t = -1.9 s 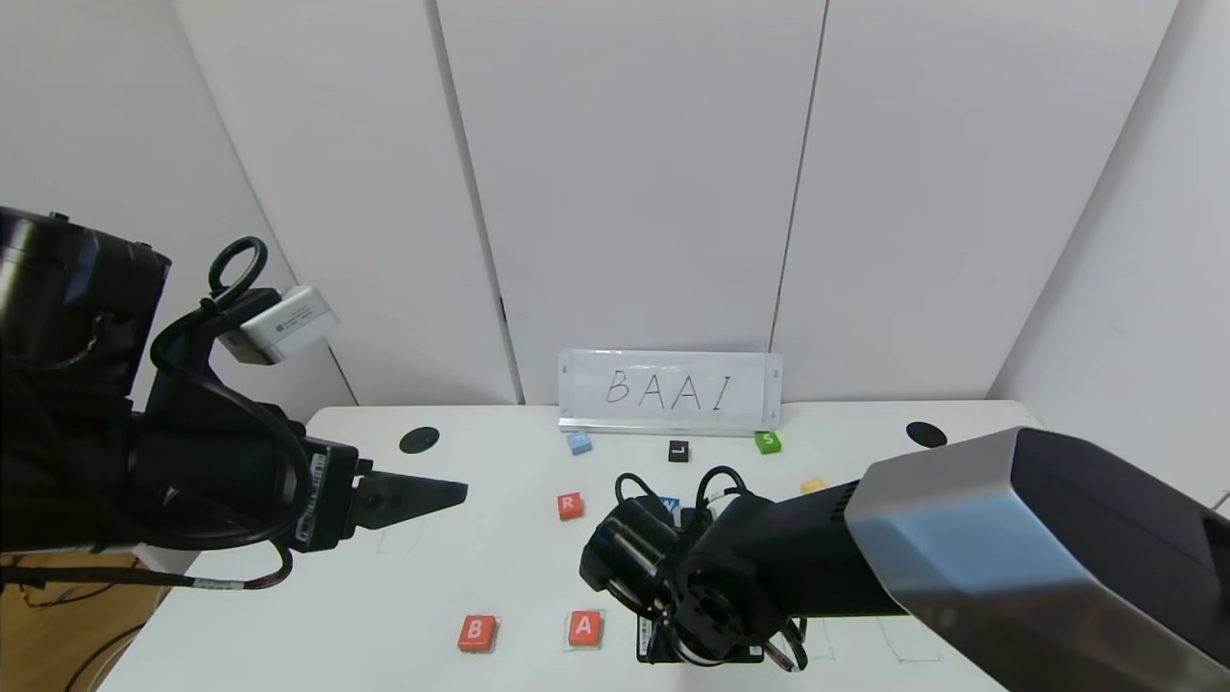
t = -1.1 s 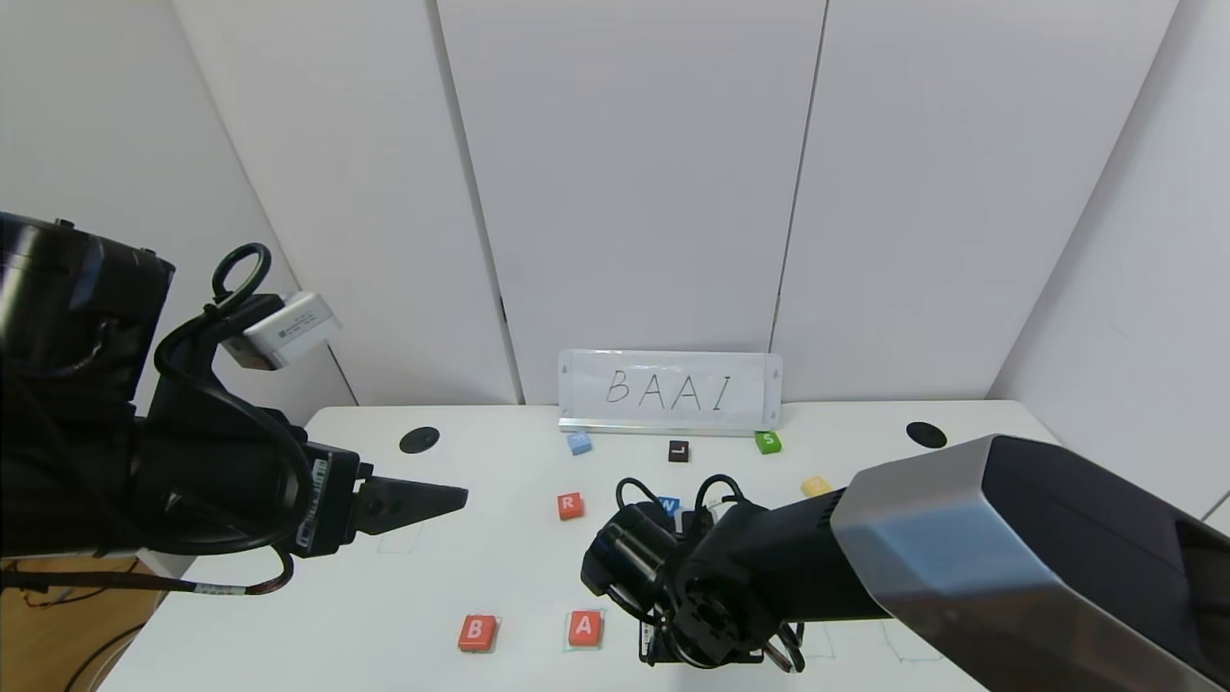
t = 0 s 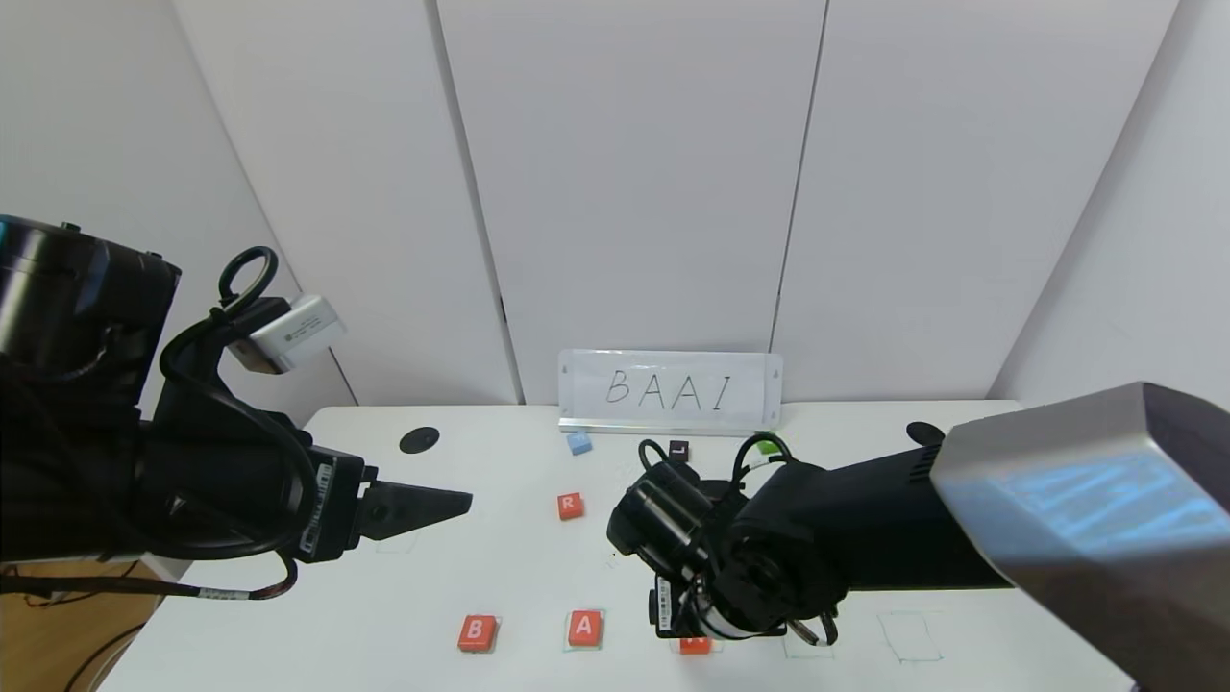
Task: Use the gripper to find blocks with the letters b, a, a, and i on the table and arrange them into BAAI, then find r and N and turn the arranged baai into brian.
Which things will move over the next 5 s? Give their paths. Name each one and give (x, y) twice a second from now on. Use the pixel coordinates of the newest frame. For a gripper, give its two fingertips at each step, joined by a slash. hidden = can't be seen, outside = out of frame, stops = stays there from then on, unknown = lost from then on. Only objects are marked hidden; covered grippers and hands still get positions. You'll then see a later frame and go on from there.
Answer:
robot's left gripper: (370, 481)/(464, 503) (367, 477)/(461, 500) (362, 477)/(457, 500) (359, 479)/(454, 504) (359, 480)/(454, 507) (360, 482)/(455, 508) (361, 486)/(455, 518) (364, 489)/(458, 522) (368, 495)/(462, 529) stops
robot's right gripper: (665, 622)/(748, 621) (706, 644)/(790, 610) (767, 634)/(819, 572) (771, 598)/(821, 547) (794, 600)/(836, 542) (793, 610)/(834, 554) (791, 612)/(831, 556) (800, 599)/(820, 571) (805, 593)/(817, 577) (811, 604)/(821, 585) (806, 626)/(810, 602)

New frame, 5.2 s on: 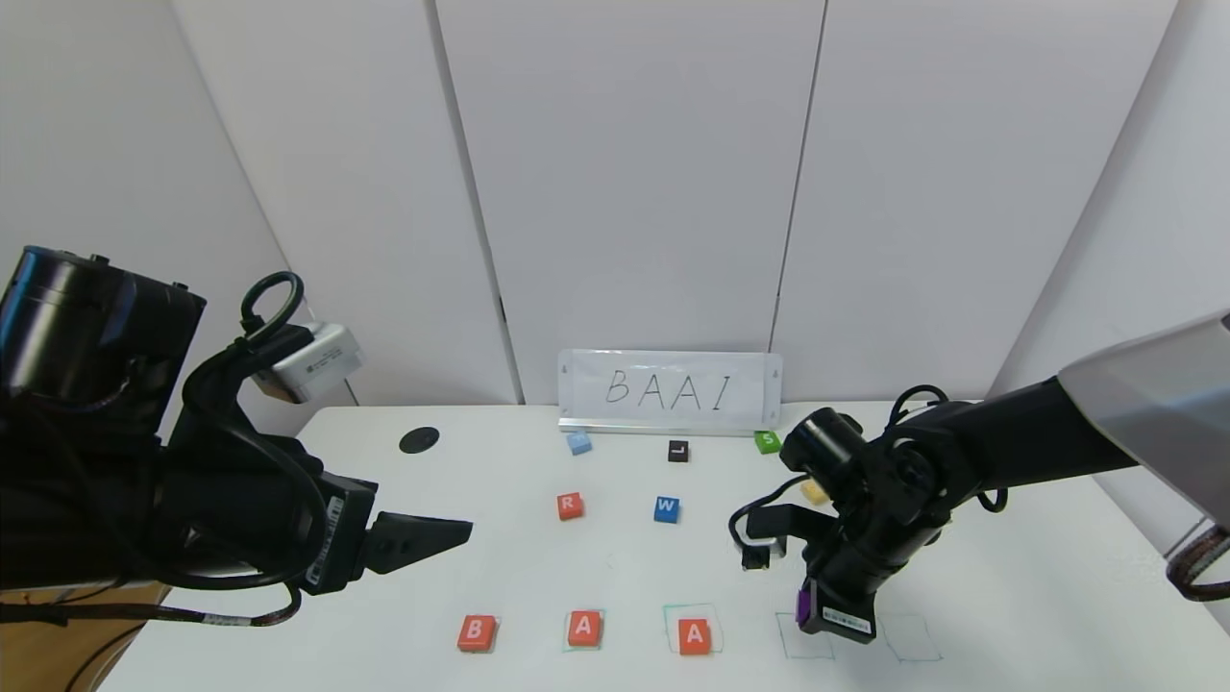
purple letter I block: (813, 607) (810, 629) stops
robot's left gripper: (370, 497)/(463, 532) (370, 497)/(463, 534) (373, 503)/(464, 545) (378, 508)/(469, 551) (382, 513)/(473, 559) (383, 514)/(474, 560) (382, 513)/(473, 561) (353, 494)/(450, 530) (217, 488)/(333, 493) (114, 484)/(239, 498) outside
robot's right gripper: (809, 635)/(809, 608) (811, 660)/(805, 630) (807, 666)/(800, 636) (811, 669)/(803, 640) (810, 667)/(802, 638) (814, 686)/(797, 619) (812, 675)/(804, 585) (828, 604)/(869, 534) (871, 468)/(949, 435) (1034, 421)/(1149, 387) outside

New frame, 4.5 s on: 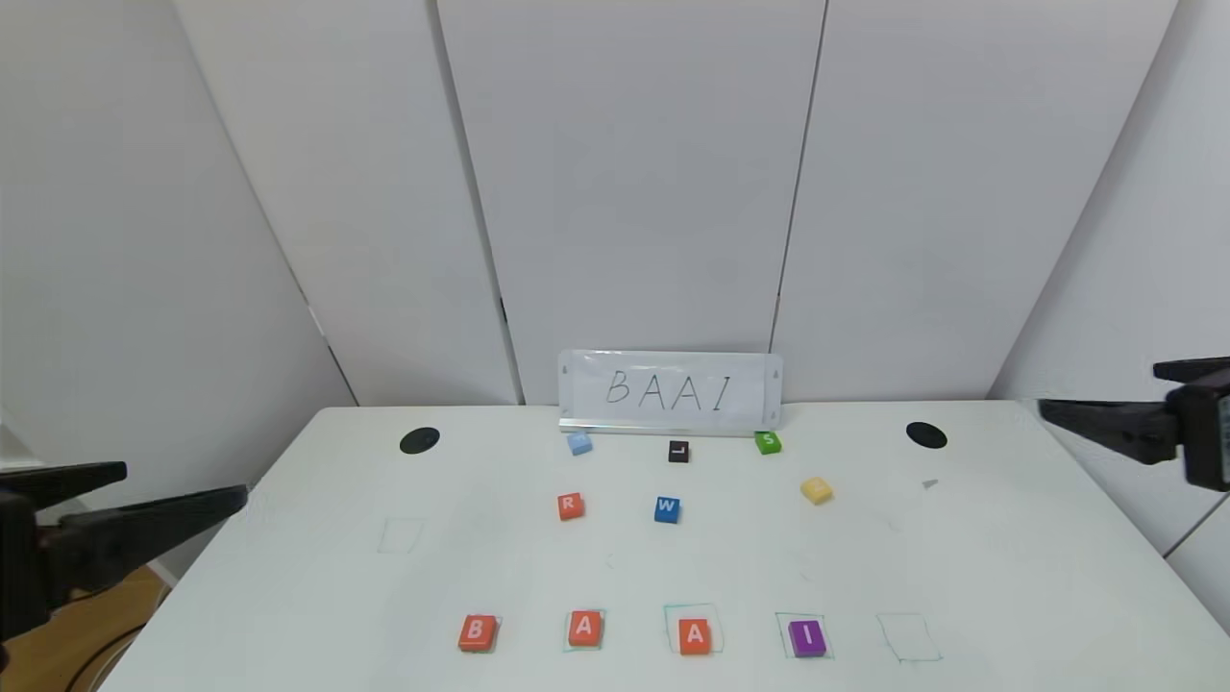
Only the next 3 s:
robot's left gripper: (107, 484)/(232, 500) outside outside outside outside outside outside
robot's right gripper: (1052, 417)/(1170, 382) outside outside stops

